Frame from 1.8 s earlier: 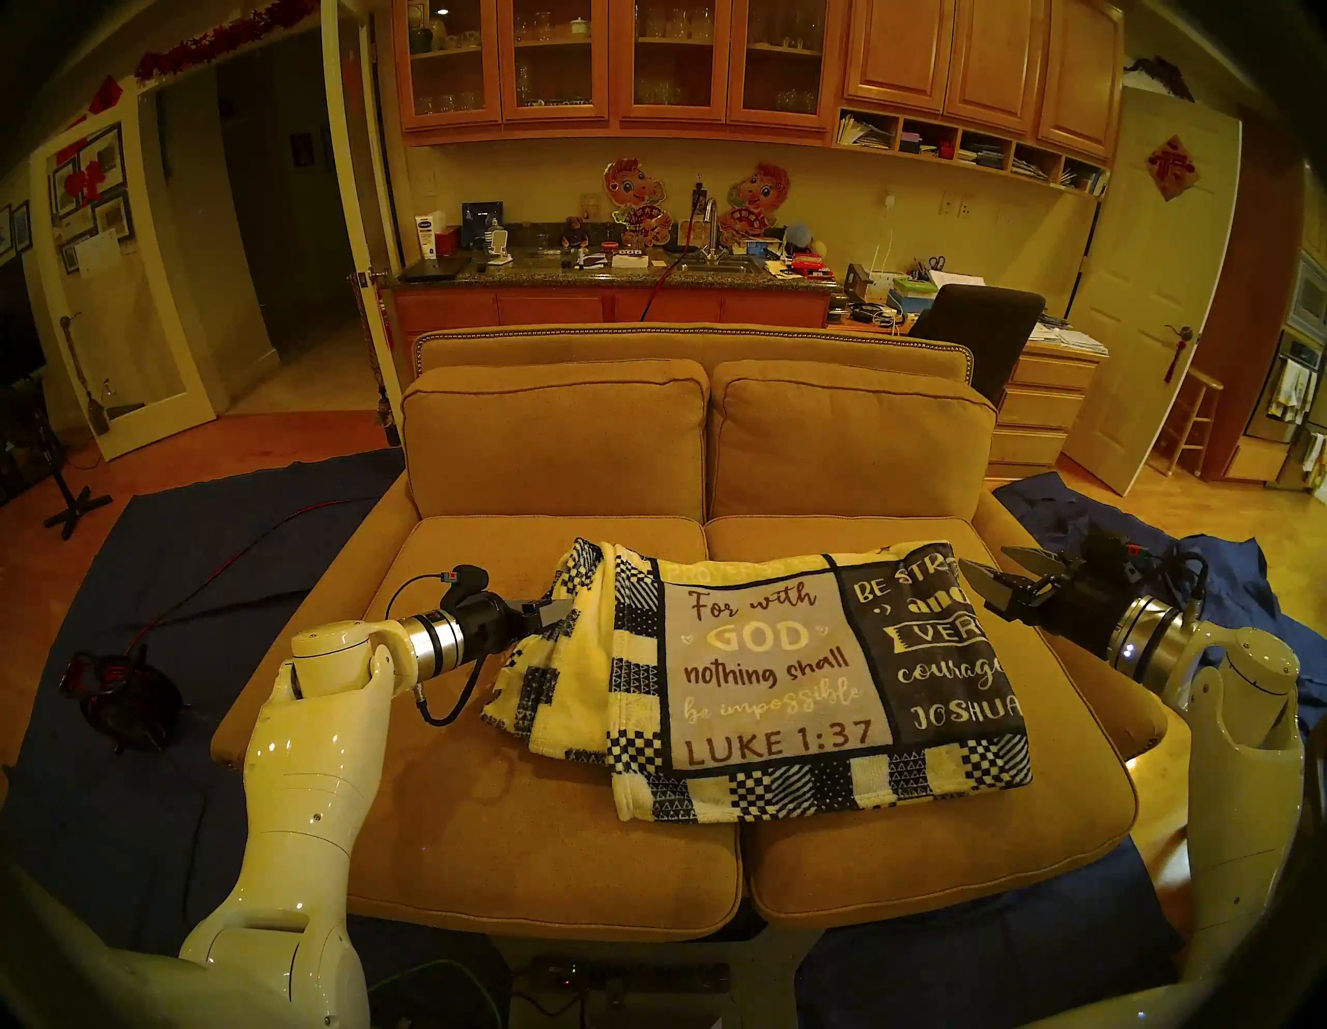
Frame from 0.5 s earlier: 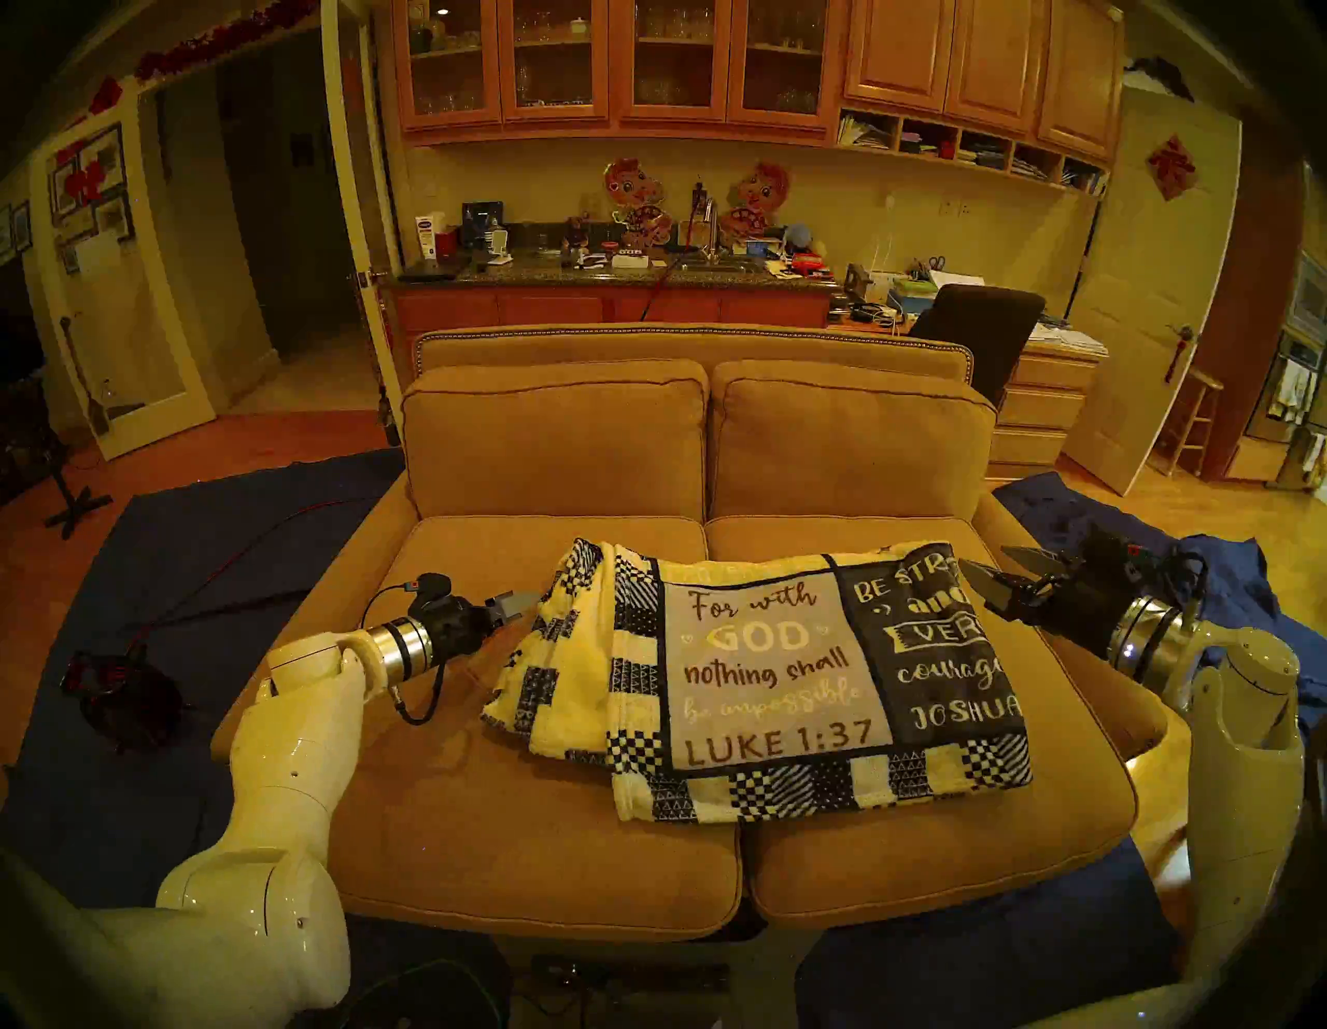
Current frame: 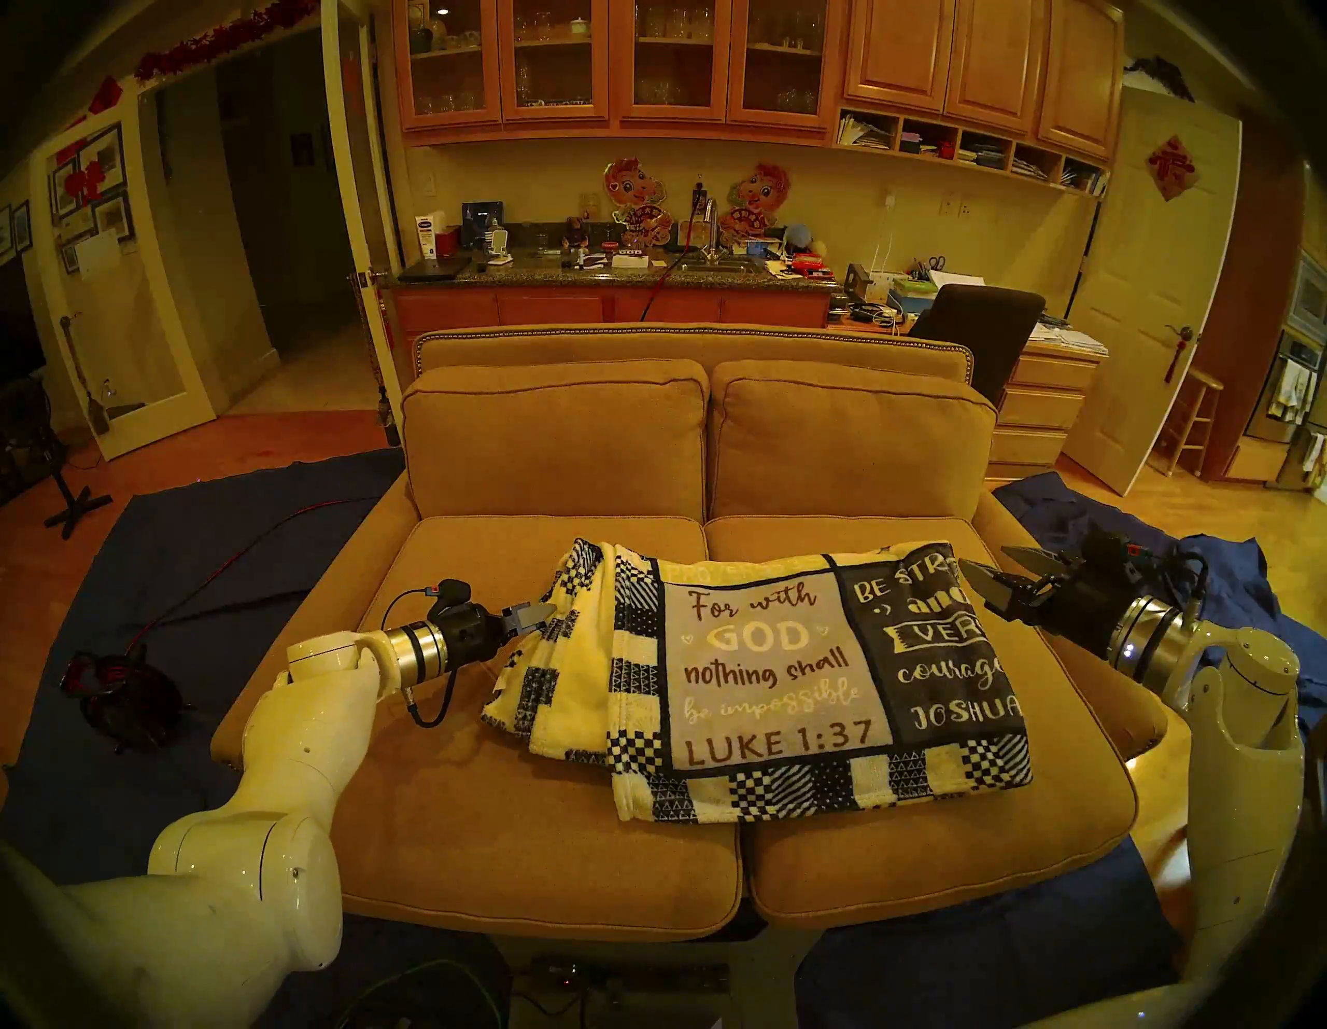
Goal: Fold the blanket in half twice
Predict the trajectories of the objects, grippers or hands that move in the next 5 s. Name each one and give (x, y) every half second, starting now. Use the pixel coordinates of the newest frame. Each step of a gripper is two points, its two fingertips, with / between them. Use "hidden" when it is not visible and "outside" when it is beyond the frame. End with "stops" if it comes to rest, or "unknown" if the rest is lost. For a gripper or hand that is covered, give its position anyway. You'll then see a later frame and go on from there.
robot's left gripper: (510, 620)/(535, 612) (525, 613)/(548, 607) (521, 613)/(542, 607) (513, 603)/(532, 598) (522, 611)/(541, 605) (519, 606)/(539, 601) (536, 606)/(556, 601) (544, 599)/(564, 594) (556, 609)/(577, 605) (563, 612)/(584, 609) (572, 614)/(574, 613)

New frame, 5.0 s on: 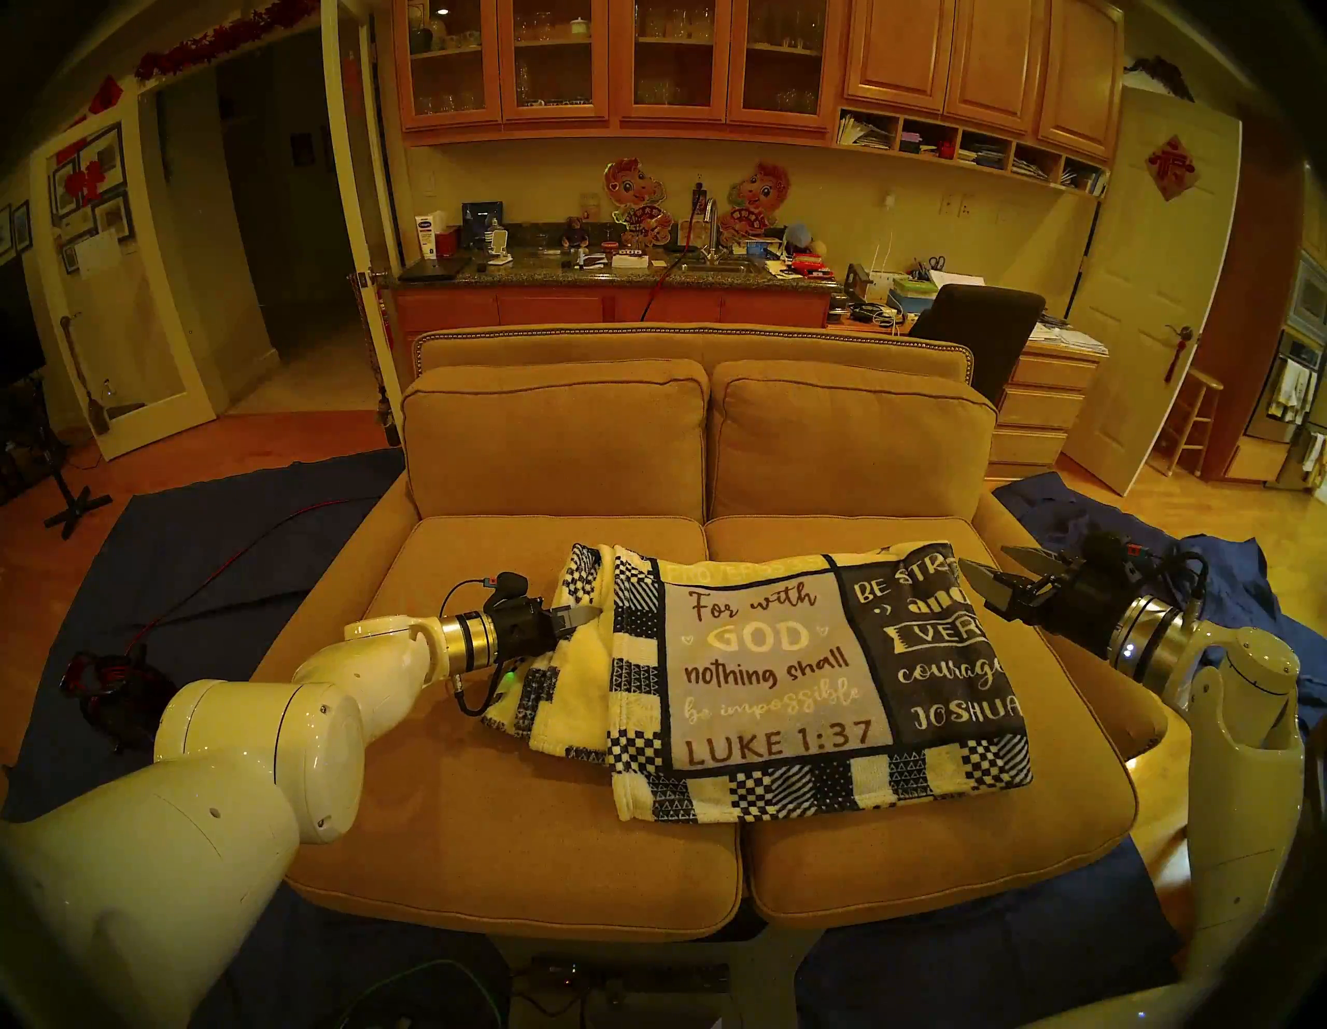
patterned blanket with printed text: (771, 676) (759, 672) (730, 664) (693, 656) (684, 649) (713, 651) (737, 653) (755, 657) (771, 663) stops
robot's left gripper: (572, 614)/(574, 613) (537, 593)/(539, 593) (509, 577)/(511, 576) (469, 564)/(470, 563) (493, 529)/(495, 528) (598, 513)/(600, 513) (684, 546)/(686, 547) (760, 581)/(762, 582) (826, 599)/(830, 601) (861, 621)/(866, 623) (860, 611)/(899, 623)

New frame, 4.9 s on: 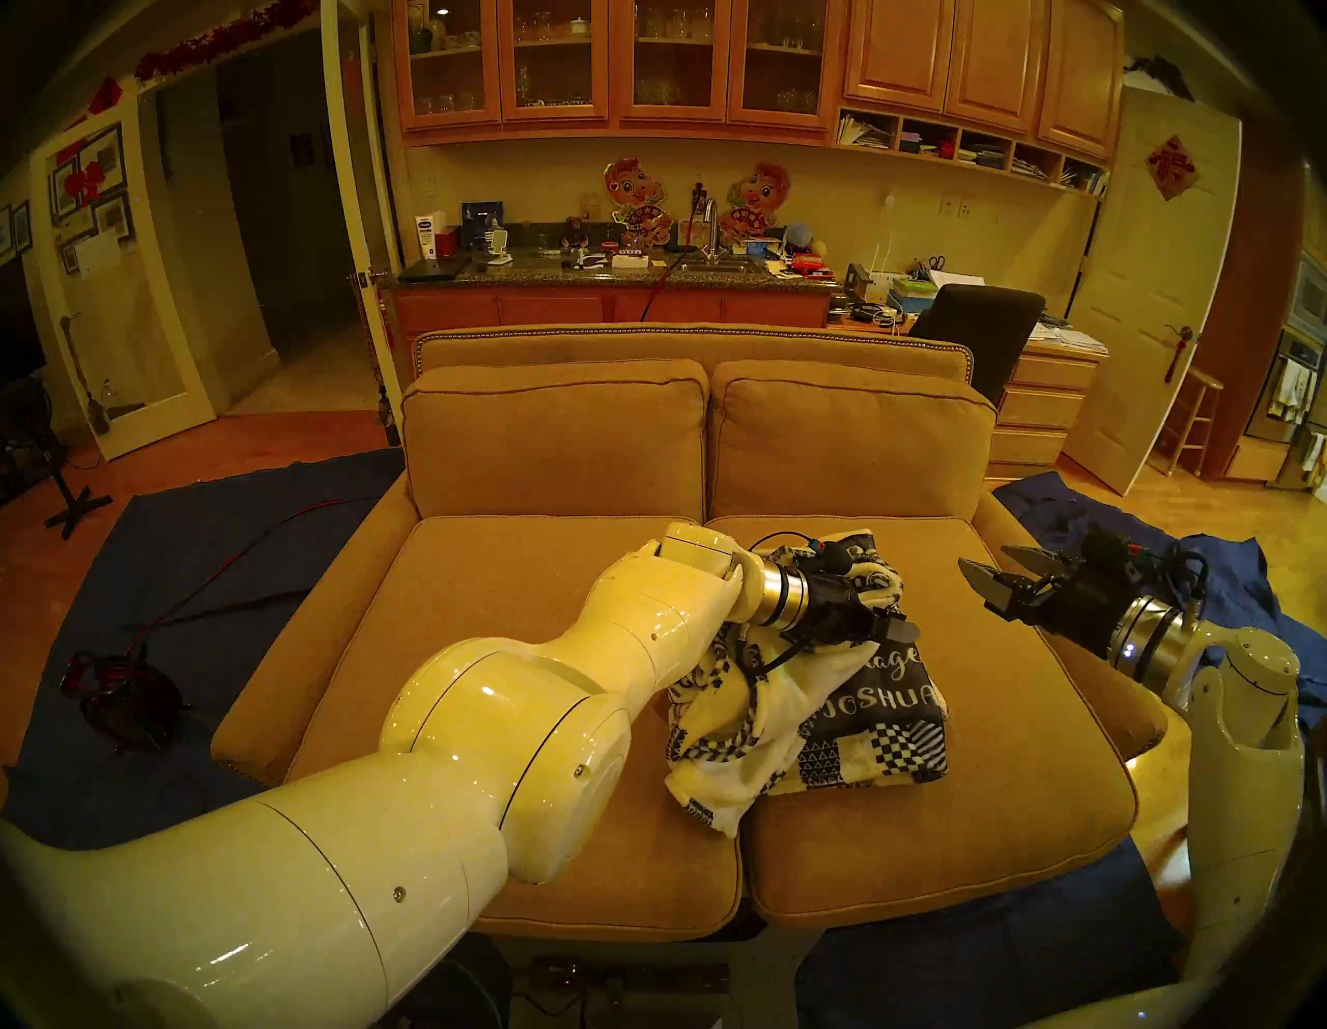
robot's left gripper: (858, 612)/(898, 625) (840, 614)/(875, 639) (812, 582)/(843, 616) (834, 576)/(857, 621) (851, 579)/(865, 630) (845, 552)/(852, 605) (801, 475)/(811, 529) (709, 425)/(731, 474) (631, 437)/(658, 484) (576, 449)/(610, 491) (555, 446)/(594, 486)

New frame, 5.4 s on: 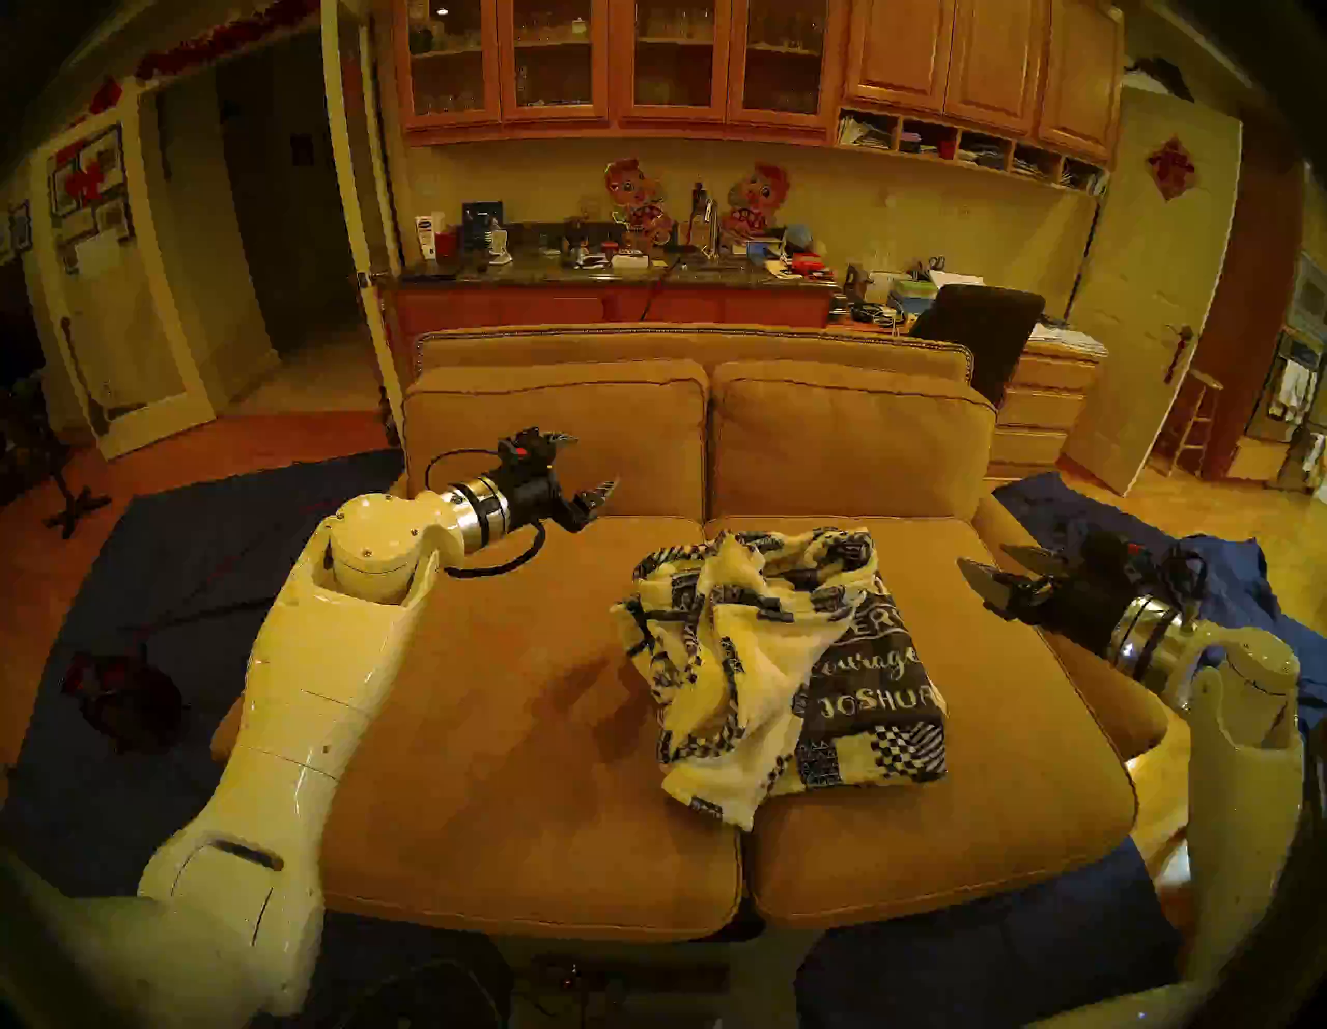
robot's right gripper: (1022, 561)/(983, 577) (919, 550)/(879, 578) (833, 569)/(793, 609) (810, 586)/(776, 631) (792, 596)/(769, 630) (784, 607)/(779, 615) (803, 582)/(778, 619) (799, 597)/(779, 630) (799, 605)/(784, 629) (836, 611)/(835, 612) (893, 661)/(893, 662)

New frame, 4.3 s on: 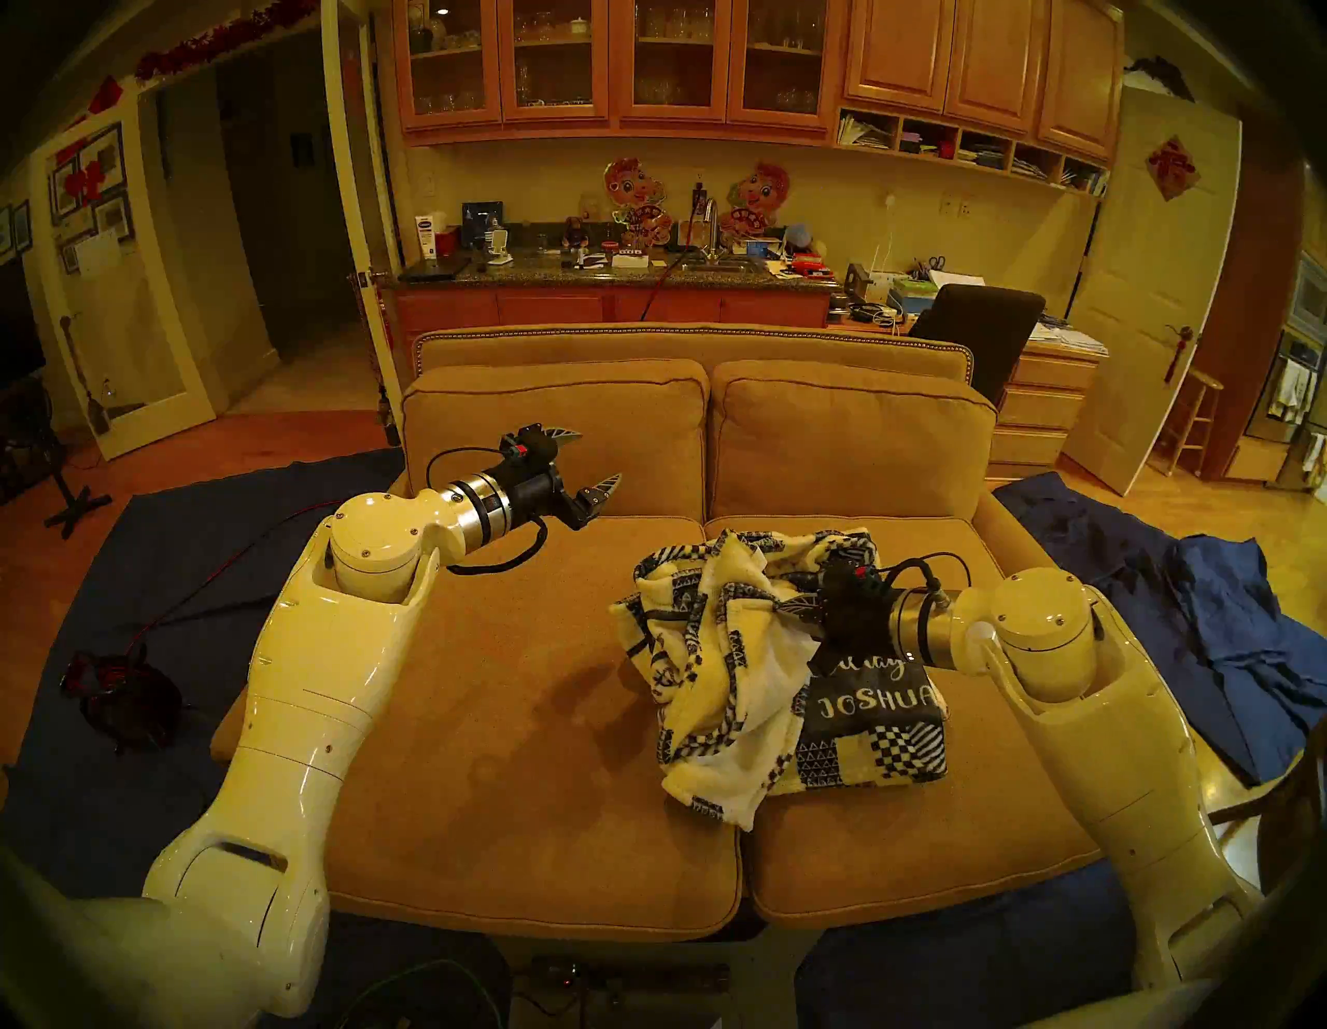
robot's right gripper: (813, 610)/(812, 611) (870, 634)/(869, 636) (915, 679)/(915, 681) (941, 721)/(940, 722) (990, 684)/(973, 703) (923, 631)/(902, 661) (863, 595)/(841, 623) (819, 575)/(791, 606) (802, 555)/(773, 582) (774, 532)/(748, 556) (747, 537)/(728, 557)

